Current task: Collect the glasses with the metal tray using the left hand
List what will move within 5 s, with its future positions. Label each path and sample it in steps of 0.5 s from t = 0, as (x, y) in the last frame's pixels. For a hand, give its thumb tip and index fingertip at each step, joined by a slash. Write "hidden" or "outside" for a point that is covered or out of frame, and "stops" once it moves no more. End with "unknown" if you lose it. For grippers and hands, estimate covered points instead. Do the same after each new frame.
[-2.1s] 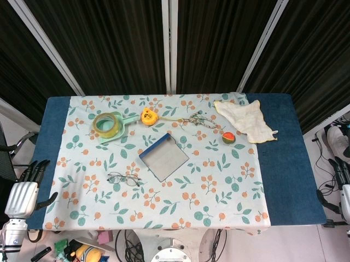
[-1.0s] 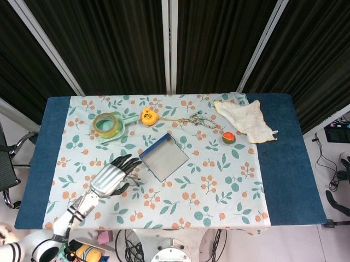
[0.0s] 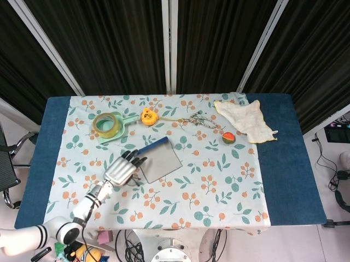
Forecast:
blue folding glasses case: (158, 159) (143, 158) (136, 156) stops
thin-framed glasses: (124, 179) (120, 178) (117, 176) (117, 175) (117, 175) (116, 175) (116, 174) (116, 174) (120, 171) (130, 165) (134, 159)
left robot hand: (135, 172)/(147, 158) (123, 165)/(133, 149) (116, 165)/(124, 148) (114, 180)/(118, 165) (113, 179)/(115, 168) (113, 176)/(113, 170) (113, 174)/(113, 171) (114, 173)/(113, 170) (118, 170)/(118, 167) (128, 164)/(128, 161) (132, 158)/(133, 155)
right robot hand: (336, 192)/(349, 162) (335, 191)/(349, 162) (333, 191)/(349, 161) (333, 191)/(349, 161) (333, 192)/(349, 161) (331, 193)/(346, 161) (329, 193)/(344, 162) (330, 193)/(345, 163) (329, 193)/(344, 163) (333, 194)/(347, 163) (338, 194)/(349, 164)

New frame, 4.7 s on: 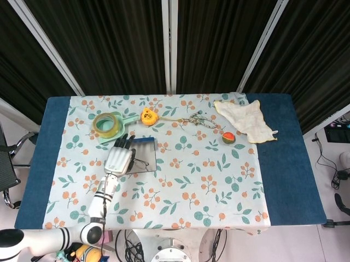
blue folding glasses case: (136, 156) (135, 156) (135, 156) (135, 156) (135, 156) (135, 156) (135, 155) (135, 151) (136, 146) (136, 147) (128, 163)
thin-framed glasses: (134, 163) (134, 157) (134, 150) (135, 146) (135, 147) (135, 147) (135, 146) (135, 144) (136, 141) (137, 144) (128, 161)
left robot hand: (133, 162)/(133, 158) (132, 156)/(133, 152) (132, 151)/(133, 145) (134, 152)/(136, 135) (135, 168)/(139, 145) (133, 181)/(138, 162) (133, 175)/(137, 160) (132, 167)/(134, 159) (134, 160)/(135, 155) (134, 158)/(134, 154) (121, 171)/(121, 166)

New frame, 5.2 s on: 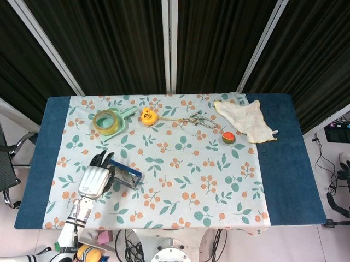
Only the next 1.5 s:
left robot hand: (113, 179)/(113, 174) (119, 174)/(122, 160) (123, 169)/(132, 141) (111, 172)/(109, 140)

